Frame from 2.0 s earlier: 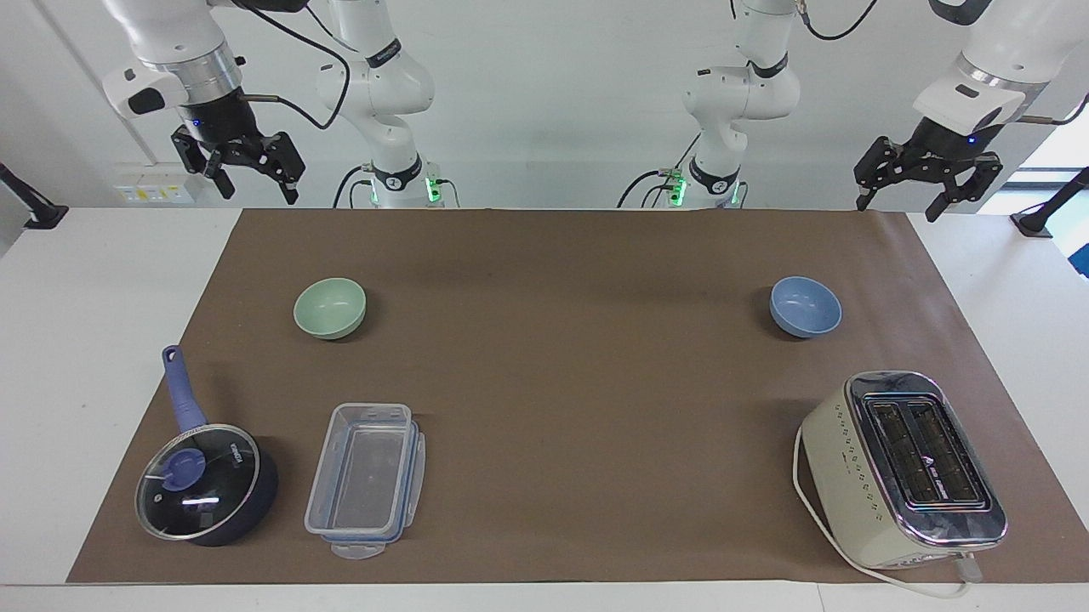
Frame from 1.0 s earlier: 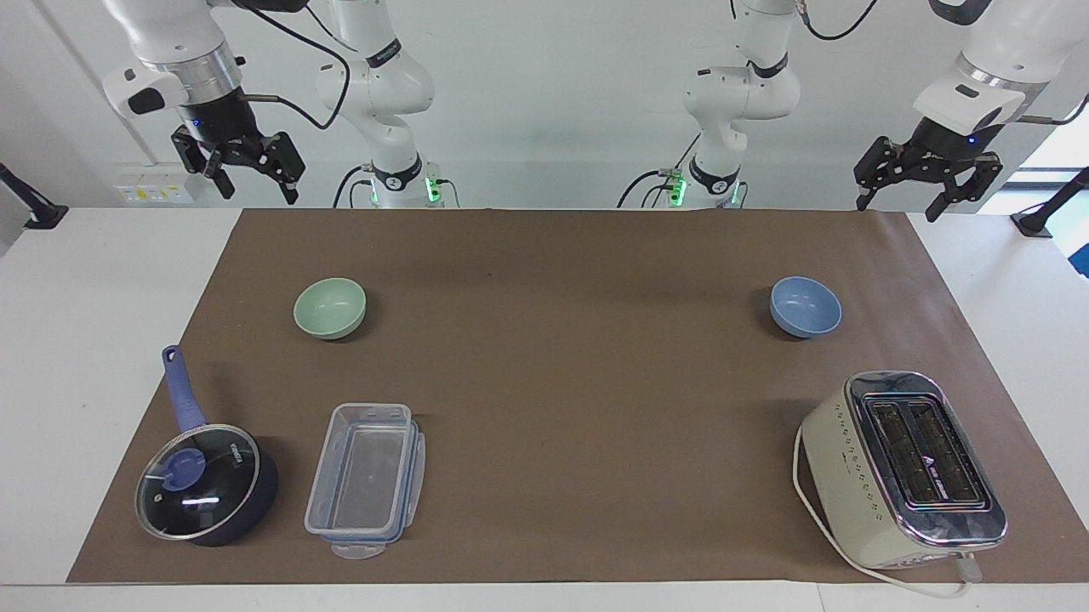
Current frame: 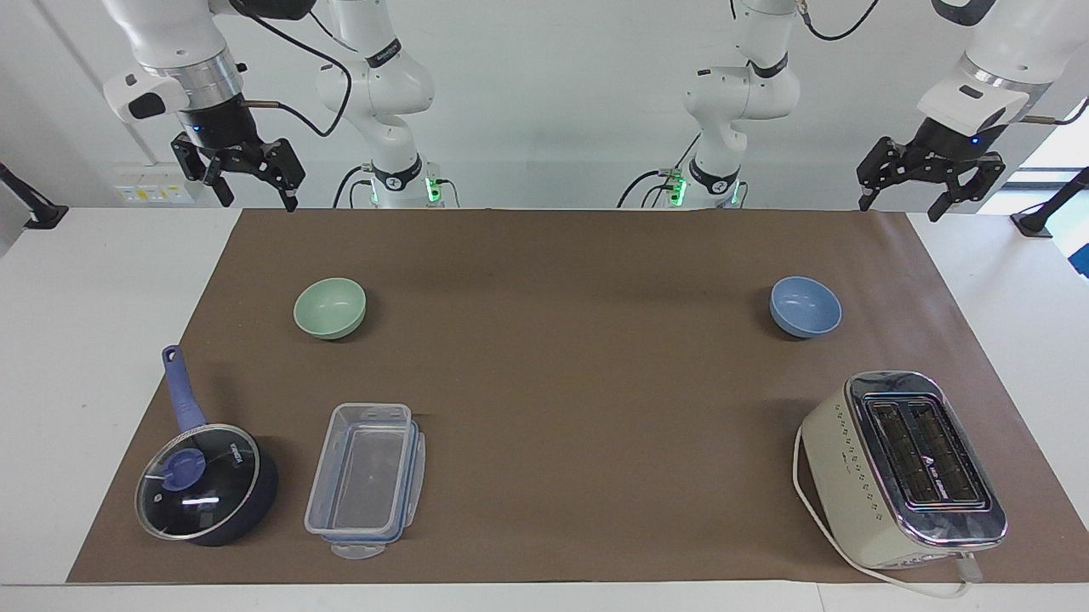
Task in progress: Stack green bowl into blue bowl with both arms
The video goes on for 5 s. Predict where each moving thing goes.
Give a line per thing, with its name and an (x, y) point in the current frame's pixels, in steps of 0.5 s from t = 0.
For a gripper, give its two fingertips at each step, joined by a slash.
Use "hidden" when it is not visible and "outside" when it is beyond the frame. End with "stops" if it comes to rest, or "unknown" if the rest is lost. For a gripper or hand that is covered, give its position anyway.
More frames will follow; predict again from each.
green bowl: (330, 308) (330, 308) (330, 308) (330, 308) (330, 308) (330, 308) (330, 308) (330, 308) (327, 309) (319, 287) (326, 263)
blue bowl: (805, 306) (805, 306) (805, 306) (805, 306) (805, 306) (805, 306) (805, 306) (797, 299) (750, 289) (667, 286) (605, 288)
robot's left gripper: (868, 207)/(932, 216) (852, 225)/(909, 236) (846, 258)/(895, 268) (839, 274)/(883, 284) (831, 293)/(870, 302) (825, 309)/(857, 315) (829, 314)/(838, 316) (825, 310)/(827, 310) (778, 301)/(779, 301) (687, 296)/(689, 296) (627, 293)/(629, 293)
robot's right gripper: (231, 203)/(291, 208) (245, 231)/(303, 235) (244, 249)/(300, 251) (243, 266)/(296, 267) (257, 292)/(307, 290) (263, 301)/(310, 297) (276, 307)/(320, 303) (292, 311)/(306, 310) (292, 312)/(294, 312) (278, 296)/(280, 296) (286, 268)/(288, 267)

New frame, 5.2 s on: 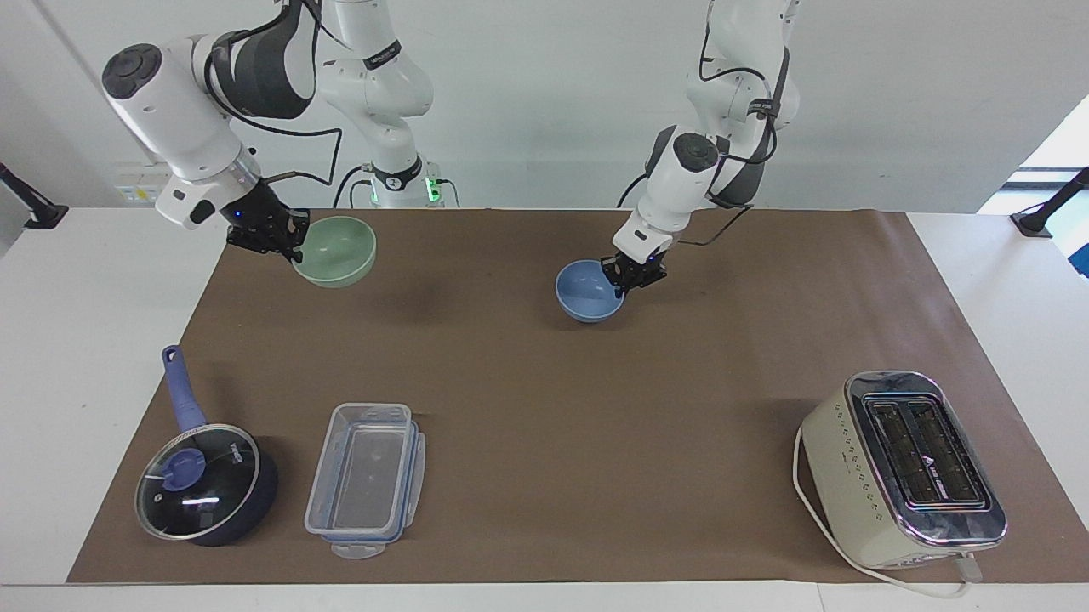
green bowl: (335, 252) (366, 253) (381, 255) (403, 256) (435, 256) (497, 259) (551, 262) (574, 265) (586, 278) (585, 286) (585, 292)
robot's left gripper: (616, 298)/(618, 298) (610, 305)/(612, 305) (601, 306)/(624, 307) (645, 303)/(691, 306) (748, 279)/(805, 287) (811, 256)/(875, 265) (835, 246)/(900, 257) (832, 242)/(896, 253) (840, 236)/(905, 246) (853, 235)/(918, 244) (864, 235)/(928, 242)
robot's right gripper: (297, 260)/(300, 259) (327, 260)/(330, 259) (342, 260)/(345, 260) (361, 262)/(363, 261) (384, 261)/(387, 261) (463, 262)/(465, 262) (516, 266)/(518, 266) (543, 269)/(545, 269) (552, 283)/(554, 283) (551, 291)/(553, 291) (551, 295)/(553, 294)

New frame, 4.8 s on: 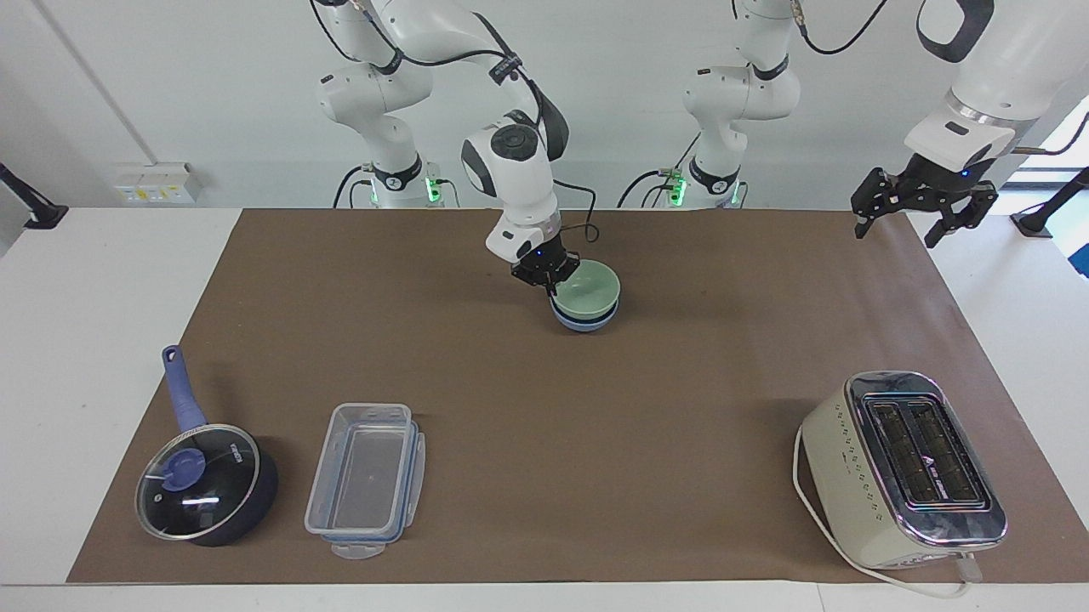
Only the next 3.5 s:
robot's right gripper: (551, 294)/(553, 294) (548, 295)/(557, 294) (524, 298)/(567, 293) (452, 288)/(503, 289) (383, 254)/(439, 259) (332, 229)/(390, 236) (270, 192)/(332, 197) (270, 196)/(331, 201)

